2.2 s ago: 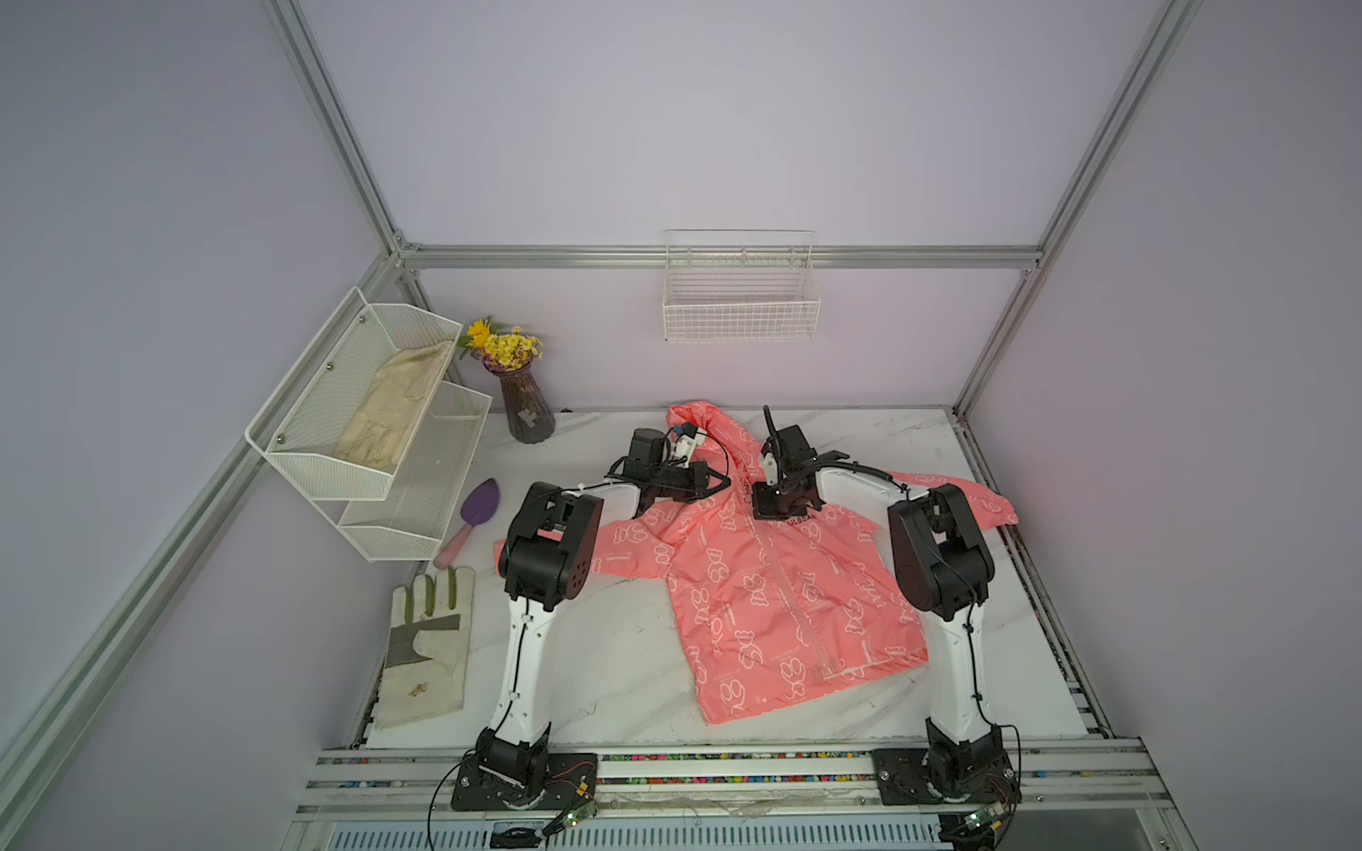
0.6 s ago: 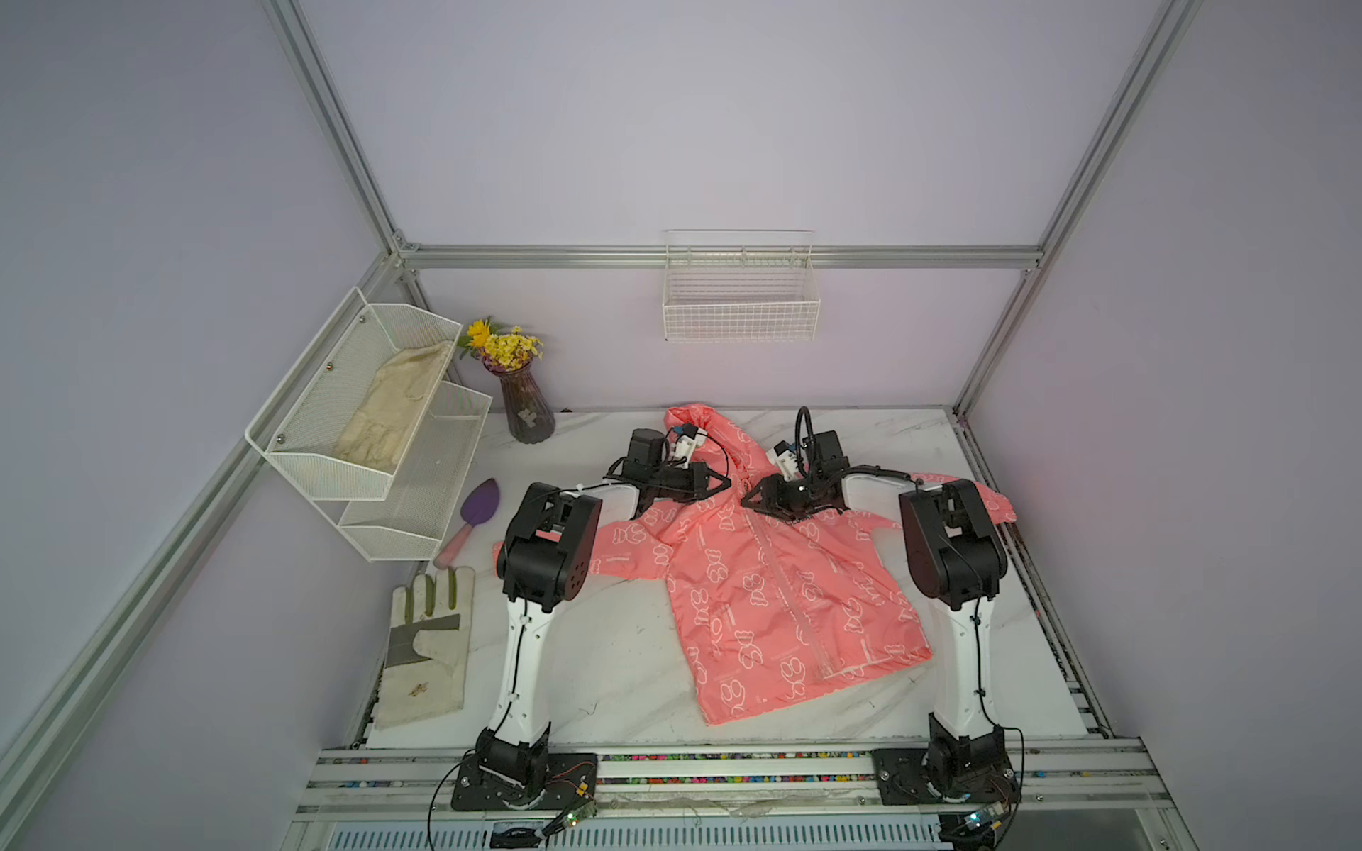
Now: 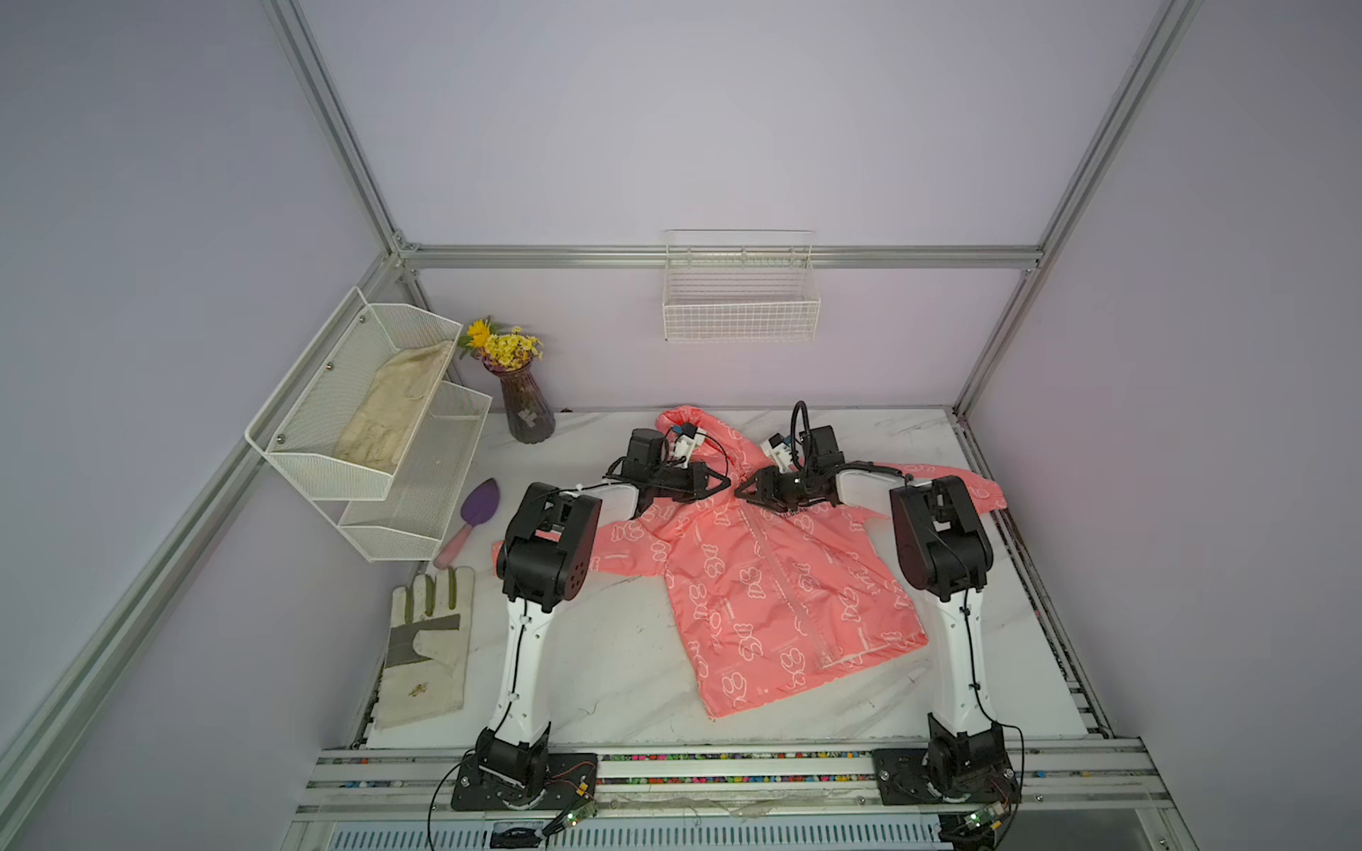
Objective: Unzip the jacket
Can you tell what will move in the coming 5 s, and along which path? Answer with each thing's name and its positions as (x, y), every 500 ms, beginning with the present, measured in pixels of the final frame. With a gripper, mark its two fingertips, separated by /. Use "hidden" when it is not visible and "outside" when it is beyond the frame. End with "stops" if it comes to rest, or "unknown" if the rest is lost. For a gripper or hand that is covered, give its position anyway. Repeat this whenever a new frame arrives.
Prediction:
robot's left gripper: (729, 483)/(730, 483) (729, 483)/(729, 483) (729, 484)/(729, 484) (728, 486)/(728, 486) (725, 485)/(725, 485) (725, 485)/(725, 485) (712, 479)/(713, 479) (671, 464)/(705, 467) (707, 442)/(715, 462) (719, 477)/(724, 496) (714, 465)/(720, 485)

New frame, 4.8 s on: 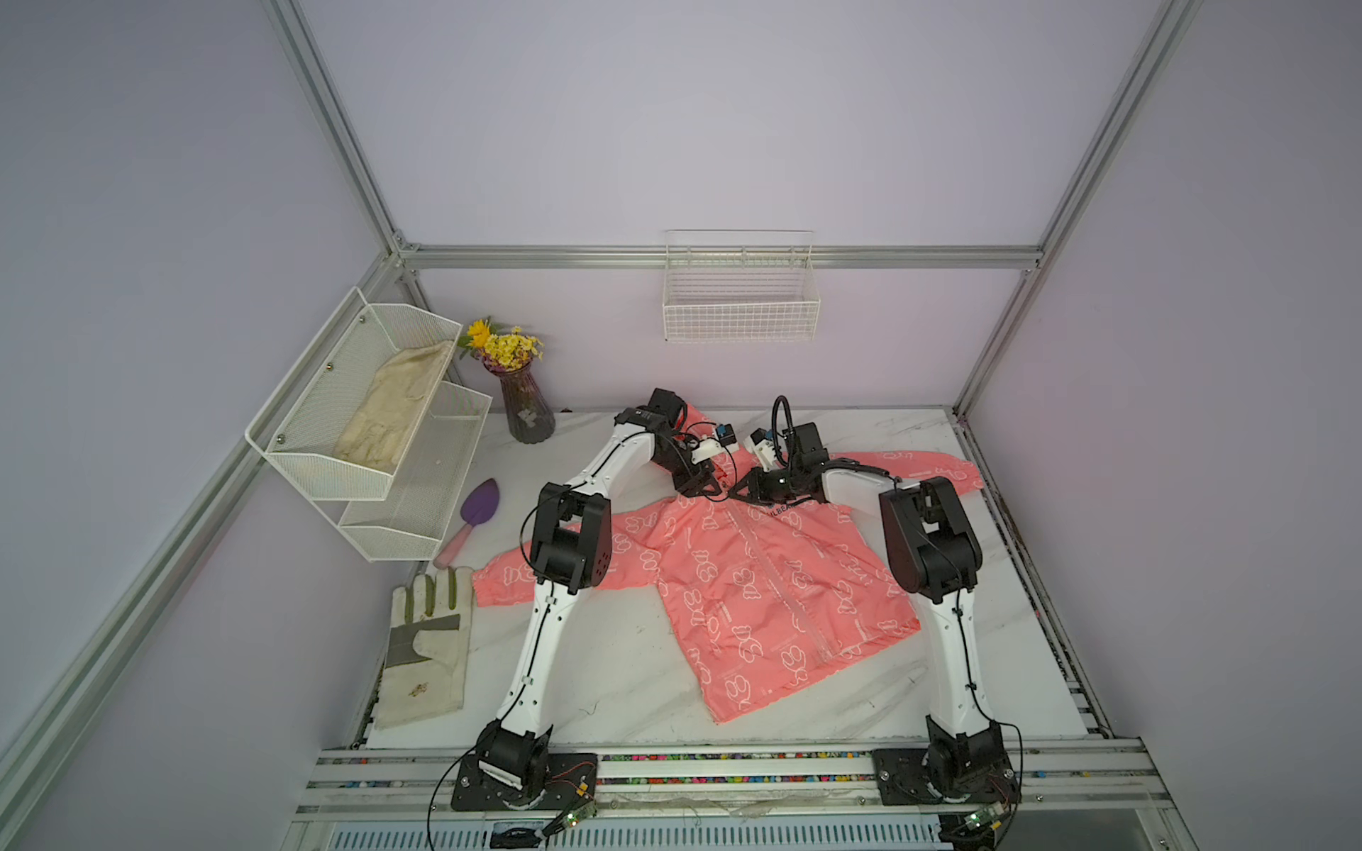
robot's left gripper: (715, 471)/(721, 492) (718, 467)/(721, 483) (723, 474)/(725, 485) (723, 478)/(724, 482) (723, 485)/(723, 485) (720, 476)/(720, 476) (713, 467)/(713, 467) (705, 465)/(705, 465) (702, 460)/(702, 460) (679, 435)/(706, 469) (658, 473)/(702, 475)
robot's right gripper: (729, 494)/(729, 494) (728, 492)/(729, 492) (728, 490)/(728, 490) (728, 489)/(728, 489) (729, 491)/(729, 491) (732, 498)/(733, 498) (743, 524)/(744, 524) (782, 584)/(783, 584) (822, 639)/(823, 640) (812, 615)/(838, 630) (791, 568)/(797, 571)

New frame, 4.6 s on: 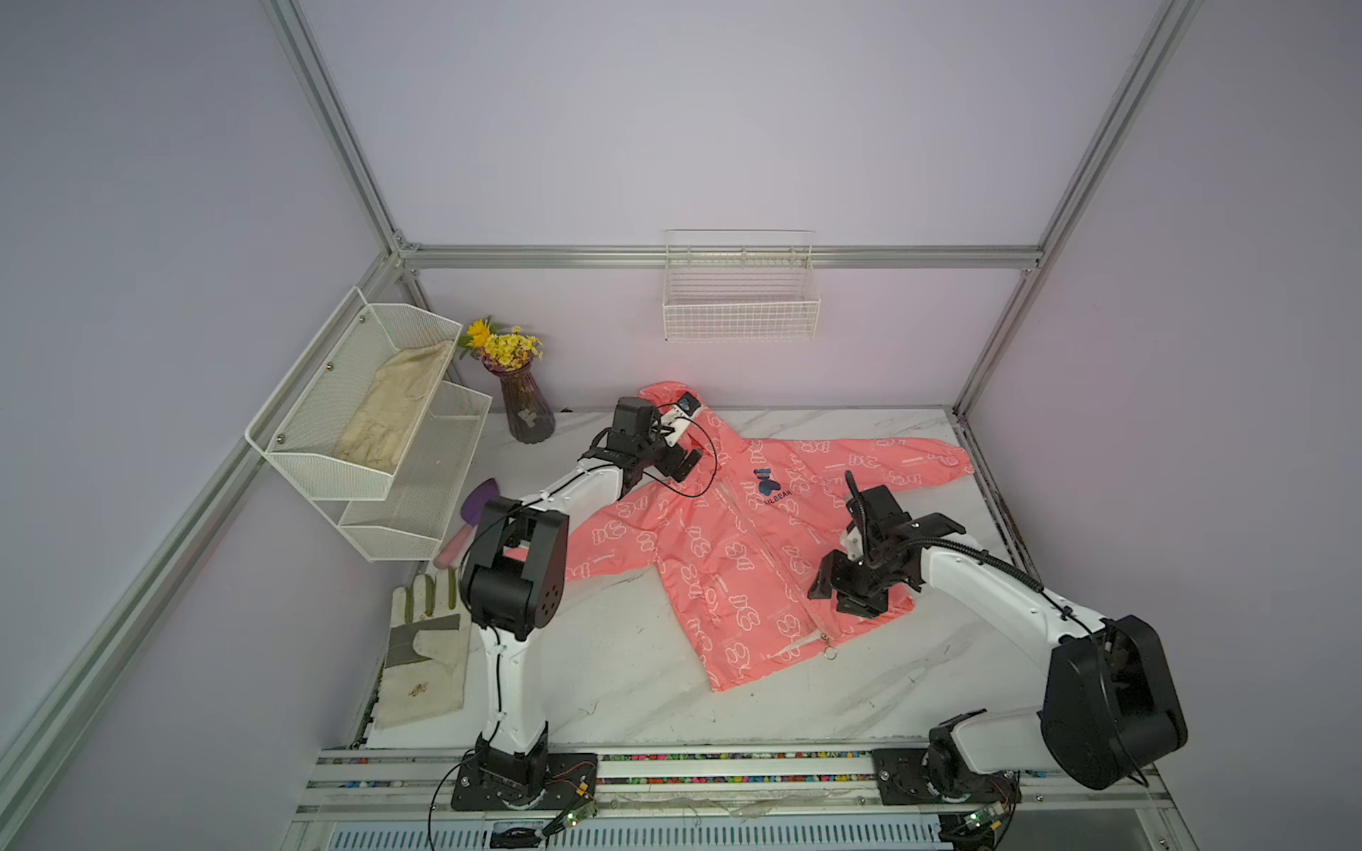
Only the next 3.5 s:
robot's left gripper: (669, 421)/(702, 453) (670, 516)/(708, 517) (669, 523)/(691, 517) (667, 516)/(689, 511) (664, 550)/(692, 543) (599, 469)/(656, 472) (496, 517)/(555, 501) (492, 545)/(546, 530)
robot's right gripper: (809, 595)/(835, 609) (794, 566)/(797, 567) (756, 601)/(756, 601) (813, 495)/(815, 496) (827, 512)/(831, 515) (864, 488)/(898, 495) (862, 514)/(900, 518) (853, 510)/(900, 512)

